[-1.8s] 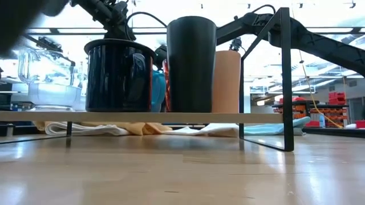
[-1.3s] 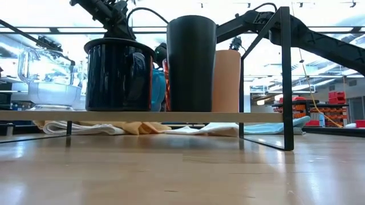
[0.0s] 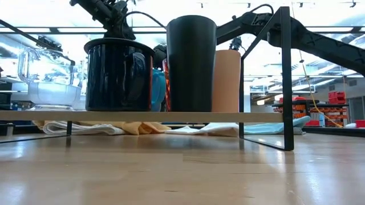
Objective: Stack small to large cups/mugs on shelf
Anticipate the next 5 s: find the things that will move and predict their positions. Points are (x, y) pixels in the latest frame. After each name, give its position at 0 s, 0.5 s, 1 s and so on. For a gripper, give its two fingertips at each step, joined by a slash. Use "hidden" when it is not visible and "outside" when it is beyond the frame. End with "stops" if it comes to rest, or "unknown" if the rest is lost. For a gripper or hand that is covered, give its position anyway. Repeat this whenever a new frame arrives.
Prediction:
purple faceted cup: hidden hidden hidden hidden hidden (166, 43) (178, 32) hidden hidden hidden hidden
robot's left gripper: (134, 42)/(136, 39) (134, 42)/(136, 38) (134, 42)/(136, 39) (134, 42)/(136, 39) (134, 42)/(135, 39) (135, 41)/(137, 38) (135, 41)/(137, 37) (133, 41)/(135, 38) (135, 40)/(137, 37) (144, 29)/(145, 25) (145, 28)/(146, 25)
robot's right gripper: (135, 112)/(144, 116) (133, 116)/(142, 119) (137, 116)/(143, 117) (144, 97)/(150, 100) (162, 73)/(167, 77) (192, 42)/(197, 46) (188, 19)/(196, 26) outside/(195, 1) outside outside outside

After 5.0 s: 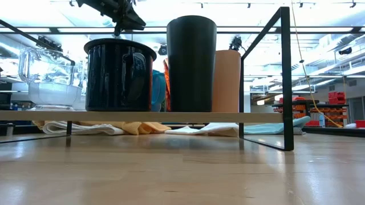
purple faceted cup: hidden hidden hidden hidden hidden hidden hidden hidden (250, 0) (243, 0) (241, 1)
robot's left gripper: (145, 28)/(146, 25) (145, 27)/(147, 23) (145, 27)/(147, 23) (145, 27)/(147, 23) (145, 27)/(147, 23) (145, 27)/(147, 23) outside outside outside outside outside
robot's right gripper: outside outside outside outside outside outside outside outside/(258, 2) outside/(255, 5) outside/(251, 10) outside/(249, 15)

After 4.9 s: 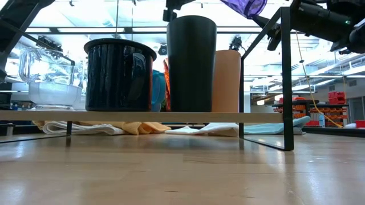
purple faceted cup: (241, 1) (241, 1) (241, 0) hidden hidden hidden (229, 0) (219, 1) (219, 4) (222, 11) (221, 16)
robot's left gripper: outside outside outside outside outside outside outside outside outside outside (206, 4)/(206, 3)
robot's right gripper: outside/(250, 14) outside/(249, 15) outside/(250, 14) outside/(252, 8) (260, 7)/(253, 28) (265, 11)/(259, 28) (265, 23)/(262, 37) (265, 20)/(262, 35) (263, 17)/(261, 32) stops

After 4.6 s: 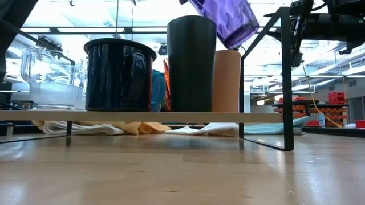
purple faceted cup: (222, 13) (221, 17) (219, 22) (222, 24) (224, 26) (231, 32) (231, 41) (229, 45) (227, 47) (226, 50) (225, 53)
tall matte black tumbler: (192, 64) (187, 63) (182, 63) (180, 62) (180, 62) (180, 62) (177, 61) (174, 59) stops
robot's left gripper: outside (206, 3)/(206, 3) (207, 4)/(207, 3) (212, 11)/(212, 10) (215, 13)/(215, 13) (221, 17)/(221, 16) (222, 28)/(222, 28) (222, 33)/(221, 33) (221, 37)/(221, 36) stops

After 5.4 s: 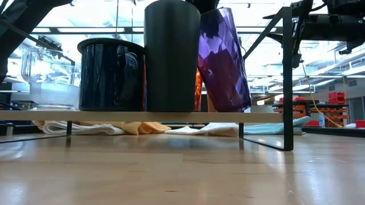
purple faceted cup: (220, 60) (220, 59) (219, 52) (219, 50) (220, 51) (221, 53) (222, 54) (224, 55) stops
robot's left gripper: (222, 40)/(220, 37) (222, 37)/(220, 34) (221, 36)/(221, 35) (222, 34)/(221, 32) (225, 32)/(223, 30) (226, 32)/(224, 30) (228, 31)/(226, 29) (229, 29)/(227, 26) (231, 30)/(227, 25) (234, 29)/(230, 22) (235, 29)/(230, 22)

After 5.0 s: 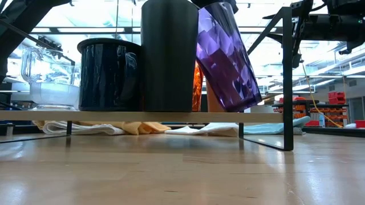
purple faceted cup: (224, 57) (224, 57) (225, 57) (228, 57) (232, 57) stops
robot's left gripper: (235, 29)/(230, 22) (236, 30)/(229, 20) (239, 30)/(231, 20) (239, 30)/(230, 20) (246, 26)/(238, 16) (240, 31)/(233, 22) (242, 31)/(235, 22) outside outside outside outside
robot's right gripper: (262, 19)/(260, 34) (262, 19)/(260, 34) (262, 19)/(259, 34) (262, 20)/(259, 34) (262, 20)/(259, 34) (262, 20)/(259, 34) (262, 20)/(259, 34) (262, 21)/(259, 35) (262, 22)/(259, 36) (261, 27)/(260, 41) (265, 23)/(262, 38)

